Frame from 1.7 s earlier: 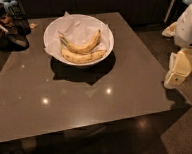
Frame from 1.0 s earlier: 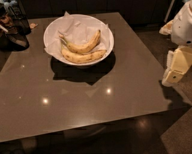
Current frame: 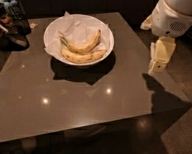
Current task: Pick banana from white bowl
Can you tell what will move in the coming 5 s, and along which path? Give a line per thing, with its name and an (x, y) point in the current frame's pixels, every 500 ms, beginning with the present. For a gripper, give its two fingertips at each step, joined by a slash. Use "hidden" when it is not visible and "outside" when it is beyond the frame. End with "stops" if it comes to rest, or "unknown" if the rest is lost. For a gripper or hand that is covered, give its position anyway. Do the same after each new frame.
robot gripper: (152, 74)/(142, 27) (144, 68)/(135, 28) (133, 60)/(125, 26) (129, 56)/(122, 23) (115, 49)/(109, 18) (103, 43)/(97, 13) (102, 44)/(97, 14) (100, 46)/(97, 17) (97, 47)/(95, 23) (94, 48)/(93, 29) (93, 47)/(93, 32)

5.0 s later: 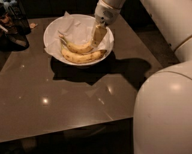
robot gripper: (93, 47)/(93, 32) (92, 50)/(91, 36) (90, 52)/(90, 38) (89, 55)/(89, 40) (86, 57)/(88, 42) (85, 58)/(87, 44) (84, 60)/(86, 46) (84, 62)/(86, 48) (84, 62)/(86, 49) (84, 62)/(86, 50) (84, 62)/(87, 51)

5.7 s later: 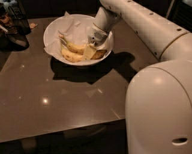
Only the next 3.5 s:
spotted yellow banana: (82, 57) (82, 55) (83, 52) (80, 48) (79, 47) (76, 48) (75, 49) (75, 50)
robot gripper: (85, 62)/(87, 53) (85, 60)/(87, 52) (85, 57)/(87, 49) (84, 54)/(86, 46) (83, 53)/(85, 45) (80, 55)/(82, 47) (80, 57)/(81, 48) (80, 58)/(82, 48)

